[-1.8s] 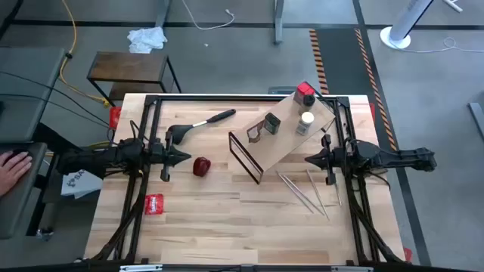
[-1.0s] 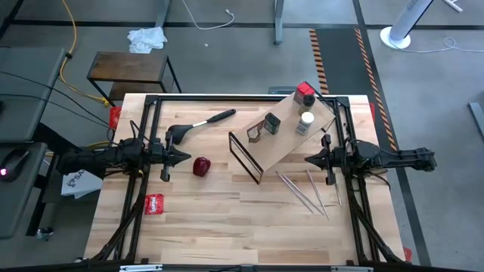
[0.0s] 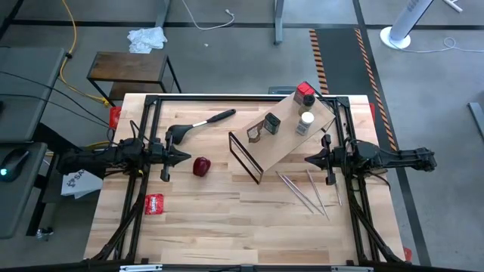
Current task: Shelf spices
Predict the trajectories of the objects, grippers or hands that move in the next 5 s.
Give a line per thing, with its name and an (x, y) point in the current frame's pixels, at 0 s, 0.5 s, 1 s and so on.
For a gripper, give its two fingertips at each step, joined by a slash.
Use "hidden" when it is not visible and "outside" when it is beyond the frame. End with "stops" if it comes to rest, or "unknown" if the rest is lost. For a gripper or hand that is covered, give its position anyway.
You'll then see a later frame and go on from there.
robot's left gripper: (191, 157)/(191, 157) (191, 157)/(191, 157) (191, 157)/(191, 157) (191, 157)/(191, 157) (191, 157)/(191, 157) (152, 122)/(152, 123) (198, 121)/(198, 121) (249, 165)/(249, 165) (243, 168)/(243, 168) (230, 147)/(230, 147) (236, 133)/(236, 133)
robot's right gripper: (304, 160)/(304, 160) (304, 160)/(304, 160) (304, 159)/(304, 159) (336, 133)/(336, 133) (311, 126)/(311, 126) (317, 102)/(317, 102) (318, 99)/(318, 99) (344, 104)/(344, 104) (340, 111)/(340, 111) stops

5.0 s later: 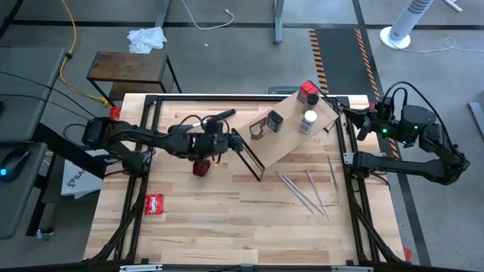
wooden shelf with black frame: (284, 131) (283, 128) (282, 126) (282, 125) (282, 125) (282, 125) (281, 125) (279, 127) (274, 129) (266, 132) (258, 135)
brown spice pouch: (257, 129) (255, 124) (252, 120) (251, 118) (251, 118) (252, 118) (250, 118) (247, 118) (242, 119) (232, 121) (223, 122)
dark green spice tin: (275, 121) (273, 117) (271, 114) (270, 113) (270, 113) (271, 113) (269, 113) (267, 114) (262, 116) (252, 119) (243, 123)
black-capped spice jar: (311, 104) (310, 103) (310, 102) (309, 101) (310, 101) (310, 101) (309, 103) (307, 105) (302, 109) (294, 117) (285, 124)
red-lidded spice container: (308, 92) (308, 92) (308, 91) (309, 91) (309, 91) (309, 91) (308, 92) (307, 95) (304, 99) (297, 107) (291, 114)
white-capped spice bottle: (309, 122) (306, 121) (303, 120) (302, 119) (302, 119) (302, 119) (301, 120) (298, 122) (292, 126) (281, 132) (271, 139)
robot's left gripper: (236, 133)/(236, 133) (230, 117)/(230, 117) (231, 118)/(231, 118) (229, 116)/(229, 116) (222, 109)/(222, 109) (222, 111)/(222, 111) (220, 117)/(220, 117) (202, 135)/(202, 135) (190, 142)/(190, 142) (187, 143)/(187, 143) (186, 145)/(186, 145)
robot's right gripper: (340, 110)/(340, 110) (341, 110)/(341, 110) (355, 118)/(355, 118) (344, 108)/(344, 108) (336, 97)/(336, 97) (345, 111)/(345, 111) (340, 110)/(340, 110) (336, 118)/(336, 118) (328, 127)/(328, 127) (320, 138)/(320, 138) (312, 146)/(312, 146)

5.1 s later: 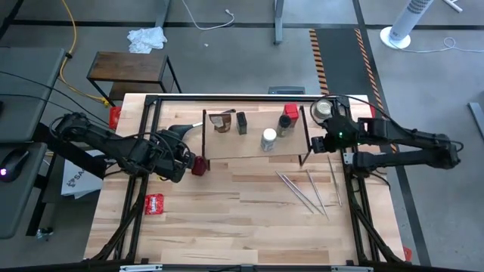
brown spice pouch: (221, 122) (220, 123) (219, 123) (219, 123) (219, 123) (217, 127) (186, 170) (185, 191) (189, 195) stops
robot's left gripper: (186, 145)/(186, 145) (194, 143)/(194, 143) (204, 100)/(211, 108) (215, 103)/(219, 116) (215, 117)/(217, 126) (216, 128)/(216, 129) (180, 178)/(180, 178) (185, 197)/(185, 198) (183, 198)/(185, 207) (179, 186)/(183, 196) (180, 183)/(185, 193)
robot's right gripper: (310, 148)/(310, 148) (316, 136)/(316, 136) (319, 127)/(320, 127) (314, 129)/(315, 129) (311, 126)/(312, 125) (309, 124)/(310, 124) (308, 127)/(309, 126) (308, 128)/(308, 127) (307, 131)/(307, 130) (286, 142)/(287, 133) (278, 133)/(279, 117)

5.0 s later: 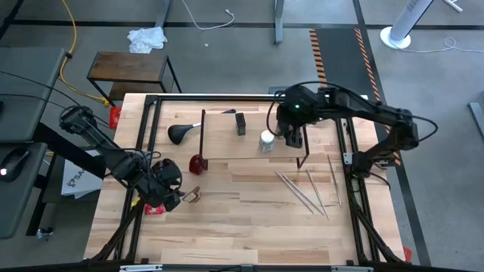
black-capped spice jar: (281, 128) (281, 128) (281, 128) (281, 157) (281, 186) (284, 190) (286, 195) stops
robot's left gripper: (180, 183)/(185, 193) (186, 172)/(192, 182) (186, 172)/(192, 182) (187, 169)/(193, 179) (188, 163)/(195, 172) (189, 163)/(195, 172) (189, 162)/(196, 170) (190, 159)/(197, 168) (194, 147)/(202, 155) (195, 149)/(203, 157) (195, 151)/(203, 159)
robot's right gripper: (278, 133)/(279, 117) (280, 132)/(281, 117) (280, 132)/(281, 120) (290, 130)/(290, 120) (283, 187)/(282, 176) (280, 194)/(280, 185) (286, 200)/(285, 184) (299, 176)/(300, 156) (286, 109)/(303, 101) (280, 112)/(298, 106) (281, 114)/(299, 110)

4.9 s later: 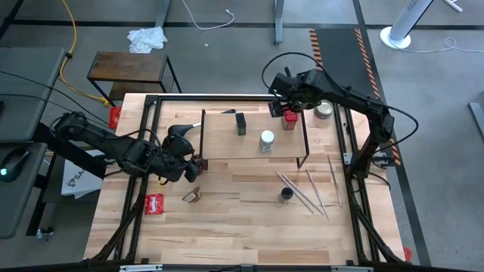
red-lidded spice container: (289, 118) (289, 118) (293, 118) (309, 141) (316, 187) (319, 217) stops
robot's left gripper: (195, 150)/(203, 159) (195, 153)/(202, 161) (195, 154)/(202, 162) (195, 152)/(202, 161) (195, 152)/(203, 159) (195, 150)/(203, 157) (199, 148)/(207, 155) (221, 106)/(229, 113) (236, 115)/(246, 116) (239, 120)/(248, 119) (239, 118)/(248, 118)
robot's right gripper: (279, 113)/(298, 108) (279, 118)/(294, 114) (286, 116)/(295, 113) (309, 136)/(315, 129) (322, 221)/(325, 211) (315, 222)/(318, 212) (322, 233)/(323, 215) (323, 218)/(328, 201) (314, 203)/(323, 189) stops

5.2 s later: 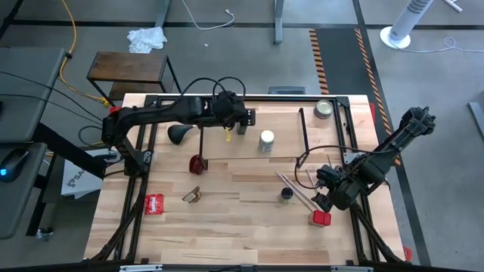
robot's left gripper: (240, 116)/(249, 116) (248, 111)/(257, 111) (252, 114)/(257, 114) (250, 119)/(250, 119) (243, 126)/(243, 126) (237, 128)/(237, 128) (236, 114)/(241, 123) (233, 111)/(240, 125) (233, 121)/(239, 134) (230, 131)/(233, 136) (206, 197)/(207, 203)
robot's right gripper: (311, 200)/(320, 186) (308, 195)/(318, 183) (305, 193)/(315, 181) (303, 192)/(314, 181) (303, 192)/(314, 181) (302, 191)/(313, 180) stops

